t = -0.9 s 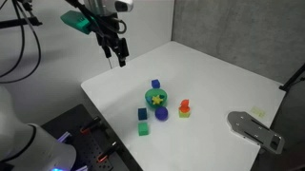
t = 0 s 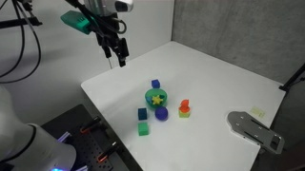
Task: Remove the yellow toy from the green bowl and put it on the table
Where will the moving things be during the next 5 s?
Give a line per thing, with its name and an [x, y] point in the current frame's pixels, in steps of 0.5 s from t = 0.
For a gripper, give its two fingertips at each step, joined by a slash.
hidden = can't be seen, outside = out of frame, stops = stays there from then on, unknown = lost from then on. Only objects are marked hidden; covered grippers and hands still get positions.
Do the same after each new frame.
gripper: [122, 67]/[109, 59] [124, 67]/[112, 59] [133, 66]/[121, 59] [145, 67]/[133, 60] [153, 77]/[142, 70] [159, 87]/[150, 80] [159, 89]/[150, 82] [160, 97]/[151, 89] [159, 103]/[150, 96] [160, 102]/[152, 95] [160, 101]/[154, 96]

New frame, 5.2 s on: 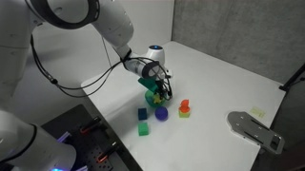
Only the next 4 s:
yellow star-shaped toy: [158, 98] [160, 92] [165, 98] [170, 113] [170, 126] [167, 140] stops
gripper: [161, 99]/[155, 95] [161, 89]/[158, 87] [168, 96]/[166, 94] [174, 111]/[173, 110] [174, 122]/[172, 119] [178, 121]/[171, 112] [173, 107]/[163, 97] [165, 92]/[154, 83] [160, 75]/[148, 67]

